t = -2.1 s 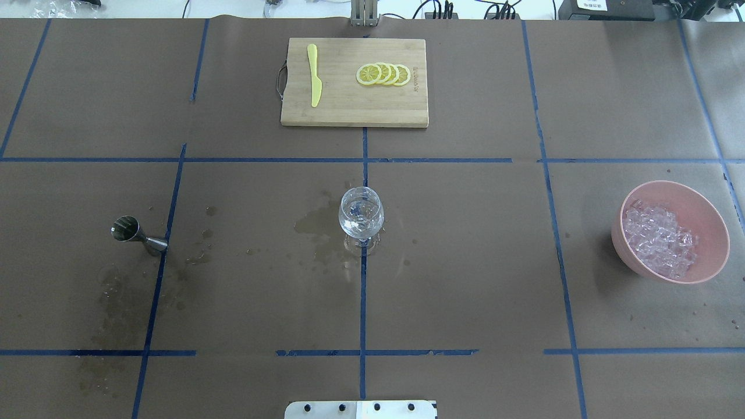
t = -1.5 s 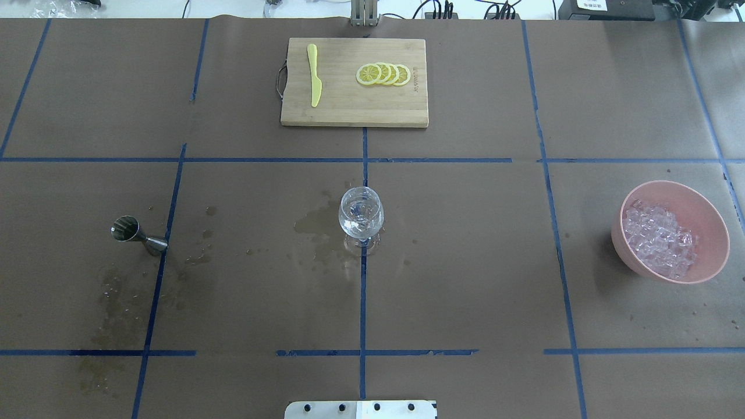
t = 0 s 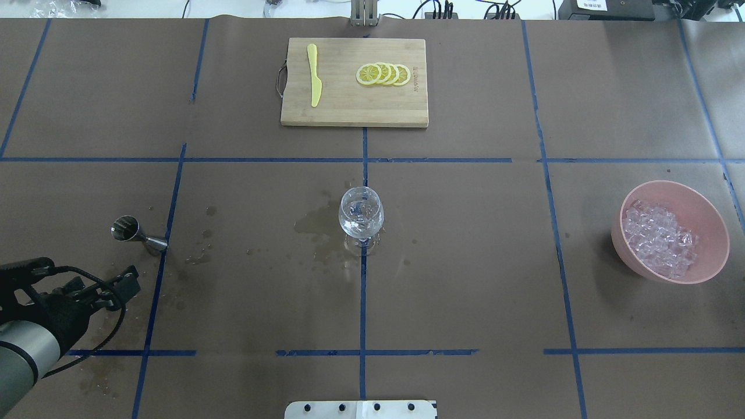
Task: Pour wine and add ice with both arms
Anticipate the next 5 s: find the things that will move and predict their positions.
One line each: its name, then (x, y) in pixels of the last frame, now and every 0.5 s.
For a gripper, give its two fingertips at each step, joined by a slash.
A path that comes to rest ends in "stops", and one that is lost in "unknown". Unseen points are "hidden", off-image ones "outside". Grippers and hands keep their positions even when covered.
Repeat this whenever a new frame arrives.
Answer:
steel jigger: (140, 236) (140, 236) (140, 236) (140, 236) (140, 236) (137, 235) (134, 232) (130, 229) (131, 215) (144, 192) (171, 177)
robot's left gripper: (85, 278)/(136, 269) (102, 262)/(150, 254) (116, 255)/(163, 248) (121, 244)/(163, 238) (121, 231)/(157, 225) (132, 231)/(166, 225) (133, 229)/(160, 225) (135, 223)/(147, 221) (128, 207)/(140, 205) (152, 177)/(164, 176) (184, 163)/(197, 162)

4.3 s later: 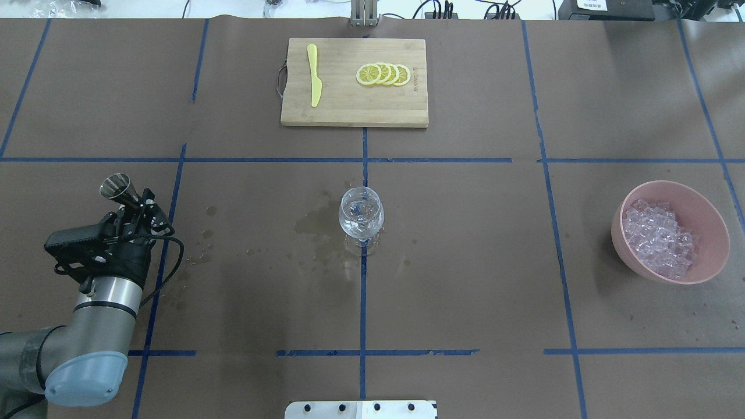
steel jigger: (134, 201) (158, 182) (190, 171) (253, 154) (273, 163) (291, 174) (309, 183) stops
robot's left gripper: (140, 190)/(152, 188) (168, 168)/(180, 167) (217, 152)/(230, 152) (254, 145)/(268, 147) (279, 153)/(291, 156) (290, 165)/(302, 168) (303, 175)/(314, 180) (303, 170)/(314, 177) (305, 165)/(313, 173) stops
robot's right gripper: outside outside outside (729, 113)/outside (700, 133)/outside (686, 167)/(731, 175) (683, 174)/(728, 182) (675, 184)/(721, 190) stops

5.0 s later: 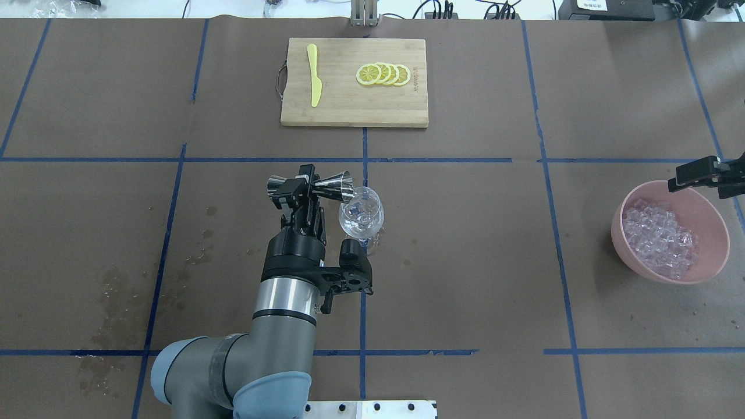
steel jigger: (311, 187) (308, 190) (305, 193) (304, 193) (297, 194) (283, 190) (228, 199) (158, 207) (110, 210) (101, 210) (100, 210)
robot's left gripper: (308, 165)/(313, 173) (304, 166)/(308, 174) (302, 168)/(305, 175) (301, 168)/(304, 175) (292, 170)/(299, 177) (274, 166)/(285, 172) (223, 178)/(234, 183) (150, 187)/(162, 193) (107, 190)/(120, 196) (101, 190)/(115, 196) (101, 190)/(114, 196)
robot's right gripper: (670, 187)/(717, 193) (670, 187)/(717, 194) (670, 187)/(717, 194) (670, 186)/(716, 193) (669, 185)/(715, 193) (668, 184)/(714, 192) (667, 184)/(713, 191) (665, 188)/(712, 194) (660, 205)/(706, 208) (644, 226)/(688, 229) (647, 232)/(679, 234)

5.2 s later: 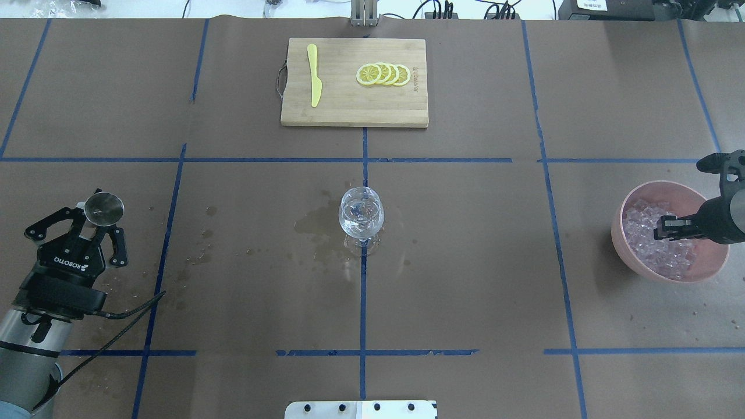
steel jigger: (100, 210) (103, 212) (107, 219) (112, 231) (113, 233) (109, 231) (103, 228) (93, 227) (93, 229) (98, 231) (104, 234)
robot's left gripper: (101, 190)/(114, 196) (102, 191)/(115, 197) (118, 203)/(131, 208) (123, 219)/(134, 222) (128, 224)/(139, 228) (129, 222)/(140, 226) (105, 220)/(116, 224) (103, 219)/(114, 221) (109, 222)/(119, 223) (111, 225)/(122, 226) (114, 226)/(124, 227)
robot's right gripper: (653, 234)/(669, 235) (660, 232)/(671, 233) (667, 227)/(679, 228) stops

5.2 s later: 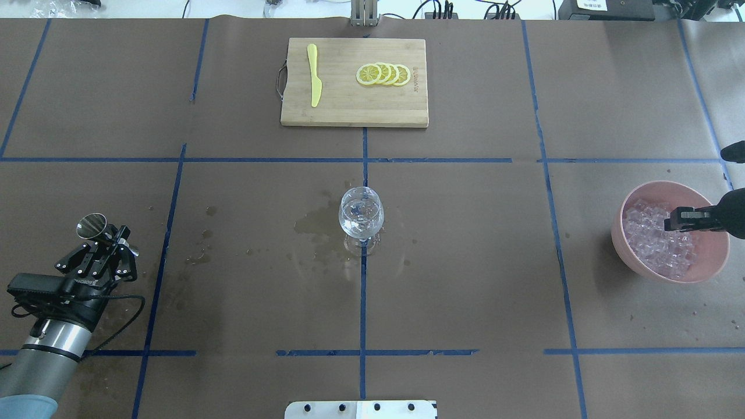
steel jigger: (106, 235) (116, 237) (125, 239) (126, 239) (126, 239) (127, 239) (127, 239) (127, 241) (129, 242) stops
clear ice cube: (666, 227) (666, 227) (666, 227) (666, 227) (666, 227) (666, 227) (666, 227) (660, 223) (646, 214) (616, 199) (580, 180)
robot's left gripper: (117, 227)/(128, 228) (128, 229)/(138, 230) (133, 230)/(143, 230) (134, 229)/(144, 230) (134, 230)/(145, 230) (135, 230)/(145, 231) (135, 230)/(145, 231) (134, 230)/(146, 231) (134, 231)/(146, 232) (131, 231)/(148, 232) (128, 233)/(156, 236)
robot's right gripper: (666, 225)/(678, 225) (665, 224)/(677, 225) (666, 224)/(678, 225) (665, 224)/(678, 225) (666, 224)/(678, 225) (666, 225)/(678, 226) (665, 225)/(677, 226) (660, 221)/(672, 222) (650, 214)/(661, 215) (616, 198)/(627, 199) (581, 179)/(591, 181)

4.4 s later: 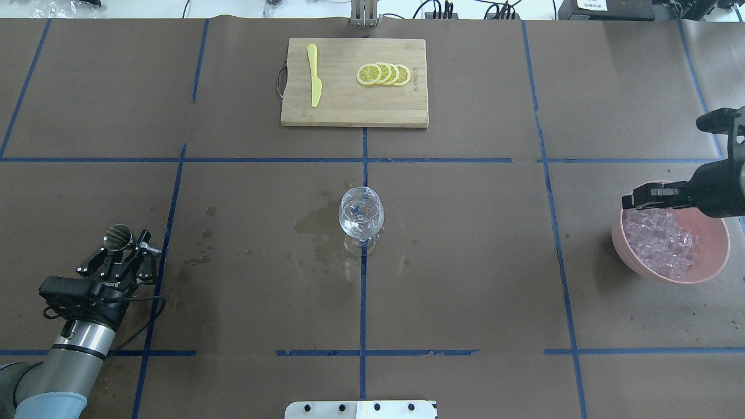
clear ice cube: (623, 203) (586, 183) (541, 169) (487, 159) (432, 151) (386, 171) (362, 200) hidden hidden (361, 212) (361, 212)
robot's left gripper: (132, 231)/(147, 232) (129, 232)/(154, 234) (123, 238)/(166, 244) (110, 244)/(153, 254) (94, 266)/(136, 279) (64, 290)/(106, 306) (48, 298)/(92, 314) (40, 298)/(86, 313) (35, 297)/(81, 311) (10, 259)/(57, 276) outside
robot's right gripper: (623, 202)/(634, 202) (589, 183)/(599, 184) (539, 169)/(550, 171) (481, 151)/(492, 154) (430, 141)/(442, 145) (383, 168)/(396, 171) (360, 204)/(373, 206) (341, 201)/(365, 205) (335, 189)/(382, 198) (389, 153)/(440, 166) (490, 123)/(539, 126)

